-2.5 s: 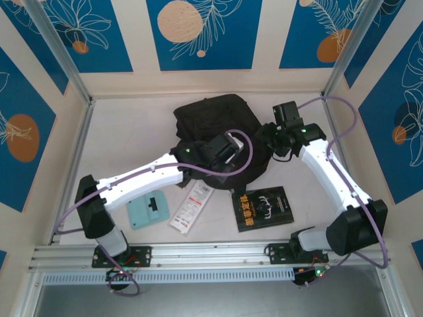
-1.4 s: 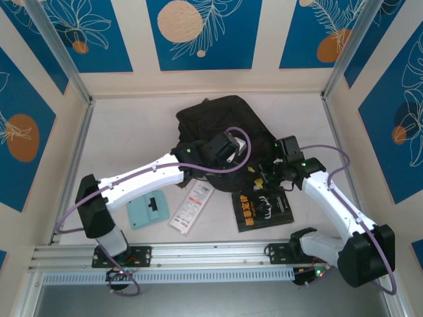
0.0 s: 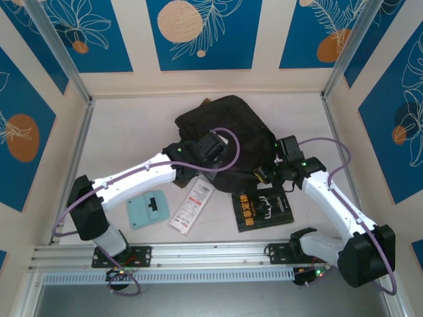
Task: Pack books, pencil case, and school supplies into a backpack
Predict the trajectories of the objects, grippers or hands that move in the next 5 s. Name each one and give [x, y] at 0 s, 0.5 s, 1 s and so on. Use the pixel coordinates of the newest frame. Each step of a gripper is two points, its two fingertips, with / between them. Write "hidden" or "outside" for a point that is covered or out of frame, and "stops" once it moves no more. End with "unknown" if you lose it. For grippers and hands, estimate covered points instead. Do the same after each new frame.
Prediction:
black backpack: [225, 143] [223, 145] [222, 146] [221, 147] [221, 147] [221, 148] [220, 147] [218, 146] [213, 146] [202, 148] [192, 150]
robot's left gripper: [200, 150]/[200, 150] [202, 149]/[202, 149] [225, 156]/[225, 156] [228, 160]/[228, 160] [226, 159]/[226, 159] [212, 161]/[212, 161] [201, 159]/[201, 159] [184, 152]/[184, 152] [166, 136]/[166, 136] [149, 158]/[149, 158] [148, 164]/[156, 164]
robot's right gripper: [262, 170]/[263, 170] [263, 154]/[264, 155] [275, 134]/[286, 144] [271, 165]/[275, 174] [254, 168]/[256, 173] [255, 174]/[255, 174] [256, 175]/[257, 175] [254, 171]/[254, 172] [231, 164]/[231, 164] [218, 168]/[224, 170] [227, 162]/[244, 167]

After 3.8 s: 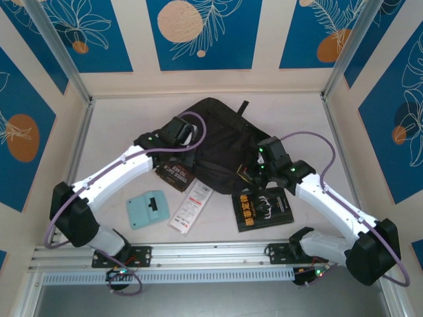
black backpack: [217, 145] [206, 147] [196, 150] [188, 151] [188, 151] [188, 151] [188, 151] [188, 151] [188, 151] [184, 147] [184, 147]
black book with orange title: [262, 209] [262, 209] [262, 209] [262, 209] [262, 209] [262, 209] [262, 209] [262, 209] [258, 209] [249, 205] [245, 205]
robot's left gripper: [177, 146]/[177, 146] [150, 147]/[150, 147] [152, 162]/[152, 162] [141, 160]/[157, 160] [164, 147]/[184, 153] [208, 169]/[222, 178] [191, 191]/[204, 200] [219, 194]/[230, 203] [220, 198]/[228, 205] [212, 194]/[222, 202] [212, 181]/[226, 196]
robot's right gripper: [244, 168]/[244, 168] [218, 168]/[219, 169] [223, 164]/[234, 167] [243, 156]/[260, 162] [253, 158]/[269, 164] [272, 173]/[285, 182] [269, 185]/[282, 195] [284, 185]/[300, 201] [276, 190]/[289, 200] [279, 193]/[280, 193] [275, 194]/[275, 194]

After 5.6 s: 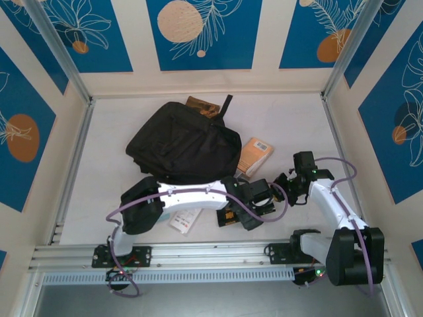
black book with orange title: [245, 205] [246, 201] [231, 181] [230, 168] [229, 154] [227, 145] [224, 151] [234, 148] [236, 143] stops
robot's left gripper: [236, 186]/[250, 206] [248, 193]/[248, 194] [233, 167]/[233, 168] [211, 130]/[212, 131] [203, 130]/[204, 131] [205, 144]/[206, 145] [208, 152]/[208, 153] [181, 132]/[204, 143] [180, 143]/[197, 131] [198, 127]/[199, 125] [198, 126]/[199, 124]
robot's right gripper: [274, 192]/[275, 193] [275, 187]/[276, 189] [288, 154]/[296, 168] [278, 140]/[284, 155] [262, 121]/[263, 139] [247, 116]/[248, 133] [239, 138]/[241, 142] [254, 139]/[255, 141] [253, 135]/[253, 137] [252, 136]/[252, 138] [250, 135]/[250, 142]

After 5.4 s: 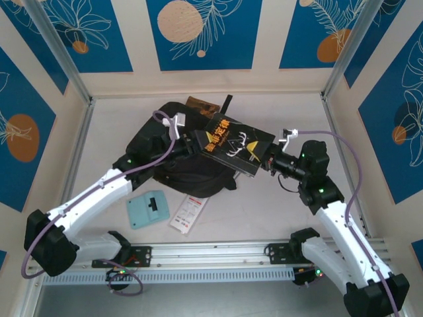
black book with orange title: [238, 144] [251, 153] [254, 154] [254, 152] [254, 150] [251, 146] [245, 141] [241, 143] [240, 147] [239, 149] [237, 152]
robot's left gripper: [192, 133]/[200, 126] [172, 126]/[190, 129] [172, 125]/[186, 133] [180, 132]/[180, 132] [173, 117]/[173, 117] [179, 116]/[179, 116] [178, 115]/[178, 115] [170, 127]/[187, 126] [184, 131]/[202, 138] [194, 134]/[194, 134] [173, 120]/[174, 120]
robot's right gripper: [253, 140]/[254, 142] [267, 148]/[269, 150] [269, 149]/[272, 151] [266, 149]/[269, 151] [268, 145]/[271, 147] [264, 142]/[267, 144] [256, 133]/[257, 136] [252, 138]/[253, 141] [251, 140]/[252, 143] [255, 143]/[255, 146] [260, 150]/[261, 152]

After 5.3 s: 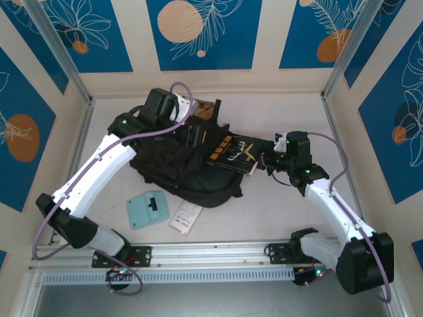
black backpack: [186, 160] [184, 160] [186, 158] [187, 158] [186, 158] [185, 158] [180, 154] [171, 146] [161, 137] [158, 137] [160, 143]
black book with orange title: [237, 153] [232, 155] [233, 155] [234, 156] [232, 163] [219, 163] [201, 149] [183, 146] [165, 142] hidden hidden
robot's left gripper: [177, 124]/[189, 126] [180, 118]/[202, 122] [200, 128]/[221, 136] [209, 132]/[219, 136] [191, 116]/[191, 116] [181, 111]/[181, 111] [180, 106]/[180, 106] [151, 87]/[152, 87] [111, 79]/[111, 79] [145, 103]/[145, 103] [164, 119]/[164, 119]
robot's right gripper: [250, 146]/[251, 149] [244, 148]/[245, 151] [245, 147]/[246, 150] [246, 146]/[247, 149] [244, 158]/[246, 161] [234, 158]/[236, 160] [207, 137]/[209, 140] [166, 119]/[178, 129] [180, 109]/[194, 113] [215, 136]/[233, 139] [219, 157]/[240, 154]

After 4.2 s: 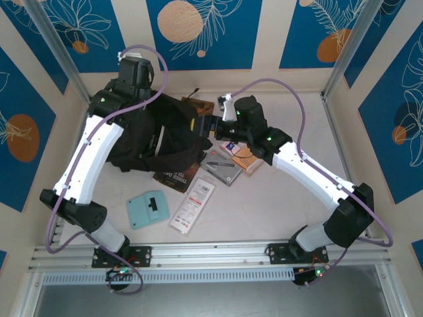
black backpack: [157, 134] [159, 140] [161, 145] [161, 147] [161, 147] [161, 147] [166, 146] [173, 145] stops
black book with orange title: [157, 141] hidden hidden hidden hidden hidden hidden hidden hidden [179, 157] [178, 154]
gray notebook: [221, 167] [221, 168] [222, 168] [224, 166] [226, 163] [228, 160] [216, 157] [200, 153] [187, 154] [181, 159] hidden
robot's left gripper: [109, 81]/[110, 81] [161, 113]/[161, 113] [163, 118]/[163, 118] [162, 117]/[162, 117] [164, 118]/[164, 118] [168, 119]/[168, 119] [172, 107]/[172, 107] [173, 98]/[173, 98] [177, 95]/[177, 95] [173, 96]/[173, 96] [137, 98]/[137, 98]
robot's right gripper: [196, 117]/[210, 121] [218, 143]/[239, 143] [218, 160]/[239, 157] [216, 178]/[237, 170] [221, 178]/[238, 171] [230, 171]/[248, 167] [212, 137]/[229, 138] [195, 140]/[212, 145] [173, 138]/[194, 143] [182, 141]/[198, 144] [205, 138]/[221, 141]

